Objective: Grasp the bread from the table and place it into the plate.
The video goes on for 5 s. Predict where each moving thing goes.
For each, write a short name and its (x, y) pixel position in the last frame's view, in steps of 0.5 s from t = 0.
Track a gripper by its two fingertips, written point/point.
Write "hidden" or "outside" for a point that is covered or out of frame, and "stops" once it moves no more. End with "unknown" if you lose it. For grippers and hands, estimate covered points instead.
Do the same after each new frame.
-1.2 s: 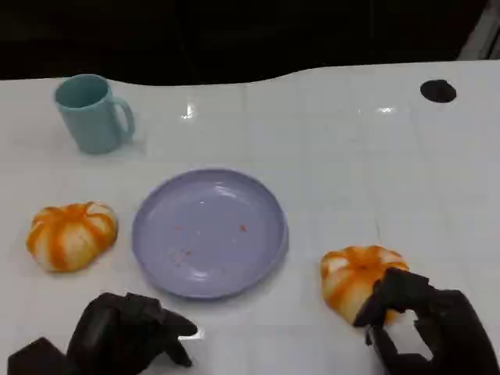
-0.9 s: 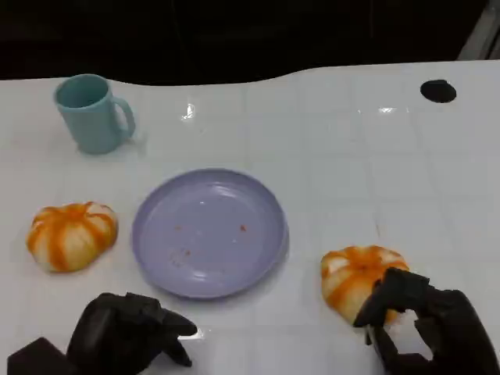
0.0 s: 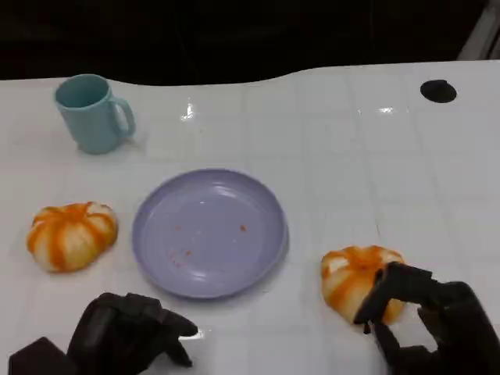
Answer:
orange striped bread: (366, 285) (366, 285) (366, 285) (366, 285) (365, 285) (359, 281) (343, 265) (303, 239) (255, 211) (224, 208) (217, 224)
left gripper: (191, 365)/(198, 330) (192, 362)/(199, 328) (193, 361)/(200, 326) (195, 360)/(202, 325) (196, 361)/(203, 326) (196, 360)/(204, 325) (196, 360)/(204, 325) (197, 361)/(205, 327) (198, 363)/(206, 329) stops
right gripper: (374, 322)/(355, 322) (369, 313)/(334, 273) (380, 328)/(329, 253) (386, 333)/(329, 257) (382, 326)/(329, 254) (369, 313)/(333, 262) (350, 299)/(328, 253) (317, 274)/(293, 231) (280, 246)/(248, 207) (253, 240)/(218, 200) (258, 253)/(225, 198)

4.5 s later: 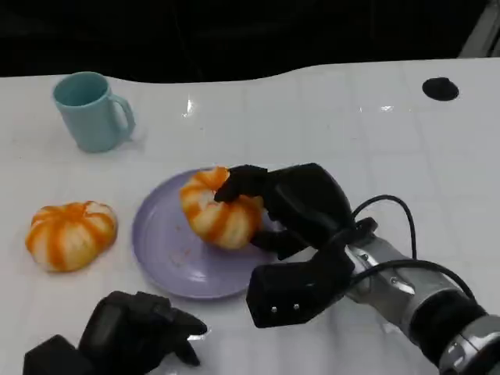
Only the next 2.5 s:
orange striped bread: (222, 208) (216, 225) (211, 242) (209, 248) stops
left gripper: (198, 364)/(207, 330) (199, 364)/(208, 330) (200, 363)/(209, 330) (202, 363)/(211, 330) (205, 363)/(214, 329) (208, 363)/(217, 329)
right gripper: (251, 240)/(216, 199) (258, 254)/(225, 198) (266, 268)/(235, 197) (289, 284)/(262, 225) (324, 302)/(301, 273) (359, 320)/(340, 320)

